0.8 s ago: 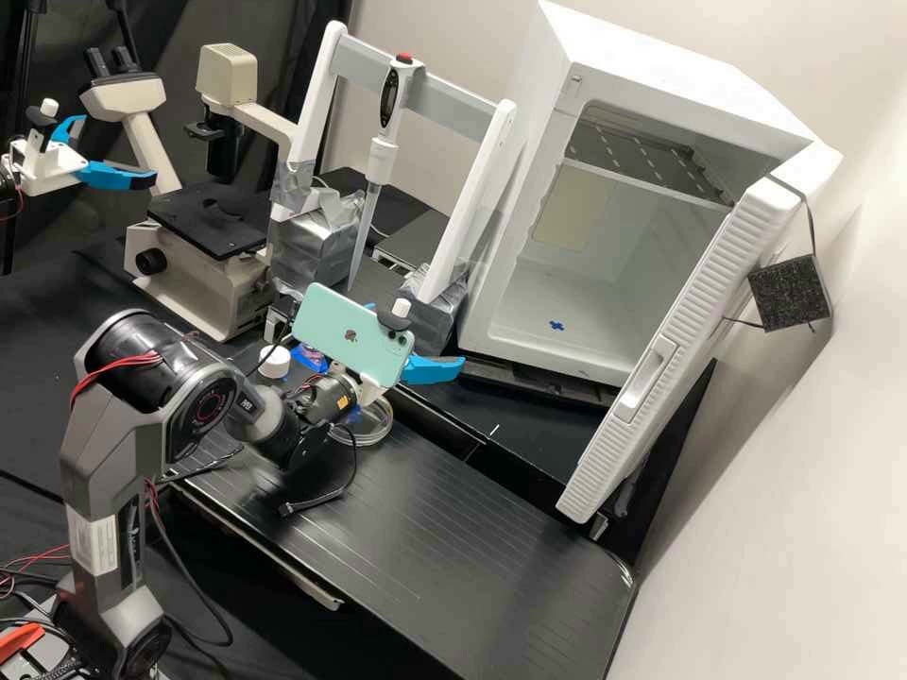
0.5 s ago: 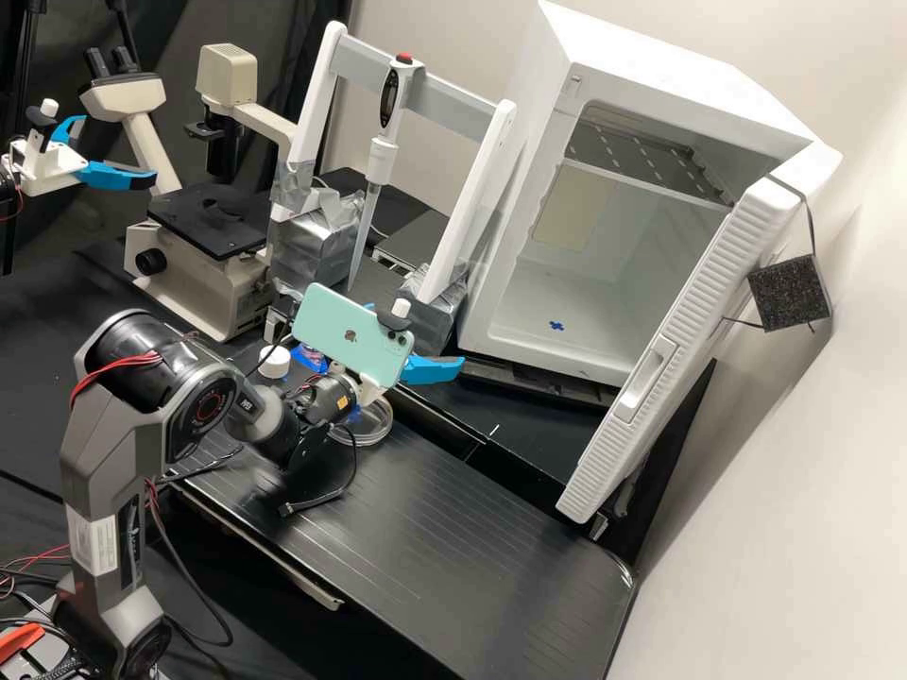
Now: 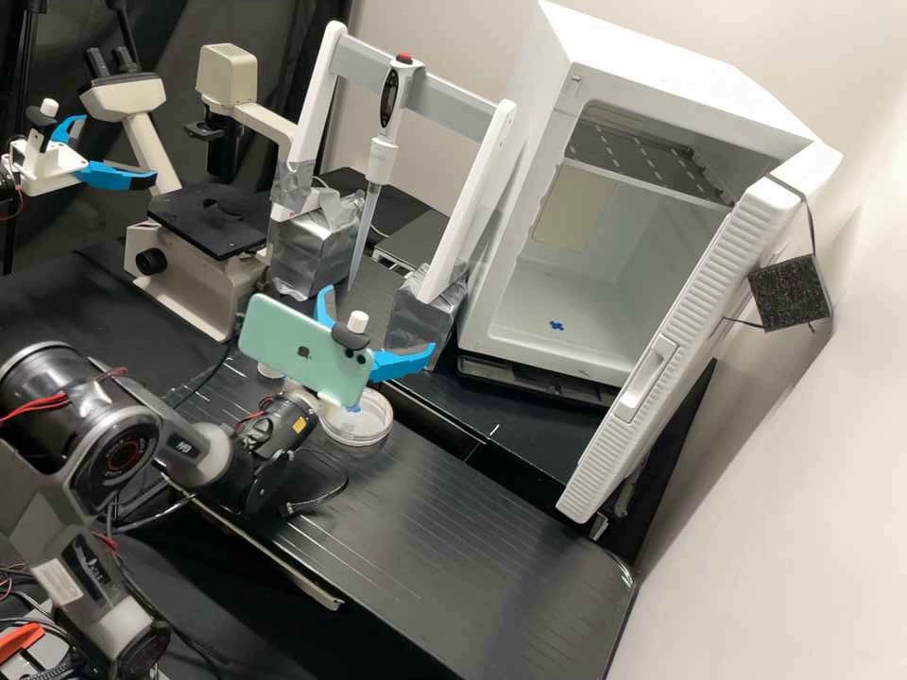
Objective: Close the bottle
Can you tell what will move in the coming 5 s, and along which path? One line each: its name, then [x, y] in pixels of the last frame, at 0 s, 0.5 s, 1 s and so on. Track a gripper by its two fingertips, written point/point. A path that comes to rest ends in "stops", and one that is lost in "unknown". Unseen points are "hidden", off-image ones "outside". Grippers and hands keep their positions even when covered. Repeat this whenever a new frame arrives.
white bottle cap: [274, 361] hidden hidden hidden hidden hidden hidden hidden [306, 314] [313, 306] [318, 309]
robot's right gripper: [434, 351]/[330, 291] [348, 344]/[228, 309] [294, 338]/[272, 332] [302, 341]/[280, 335] [301, 344]/[279, 338] [300, 346]/[278, 339] [300, 346]/[278, 339] [300, 346]/[278, 339] [316, 328]/[294, 320] [336, 294]/[314, 287] [337, 298]/[317, 291]

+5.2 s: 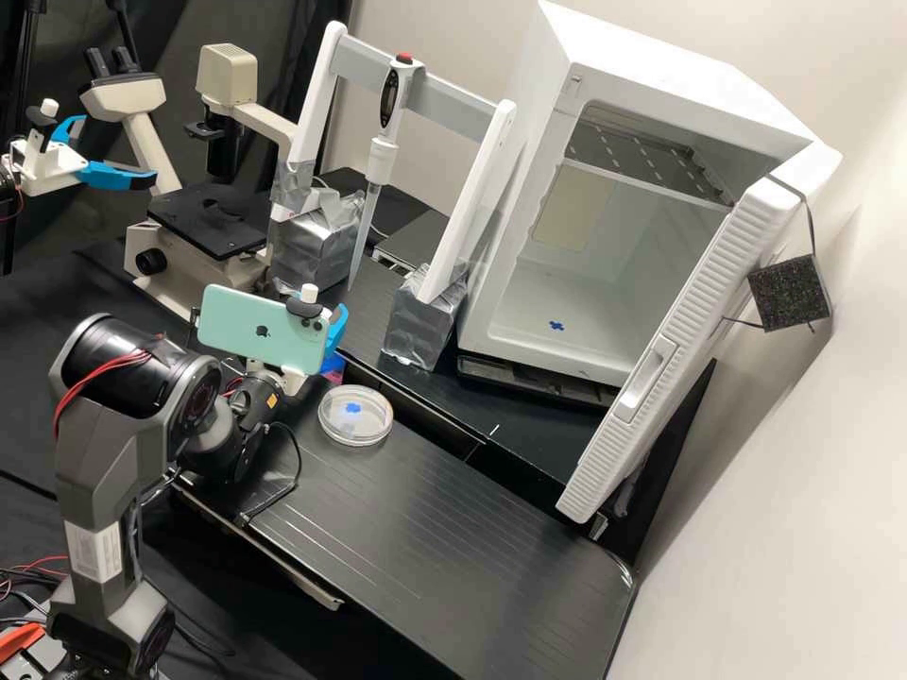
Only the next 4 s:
white bottle cap: [319, 314] [320, 320] [325, 326] [320, 326] [317, 329] [315, 330] [315, 332] [316, 333] hidden
robot's right gripper: [339, 305]/[318, 298] [338, 308]/[318, 301] [345, 314]/[325, 307] [340, 313]/[320, 306] [337, 319]/[316, 312] [335, 326]/[314, 319] [338, 323]/[317, 316] [383, 344]/[273, 309] [385, 347]/[276, 311]

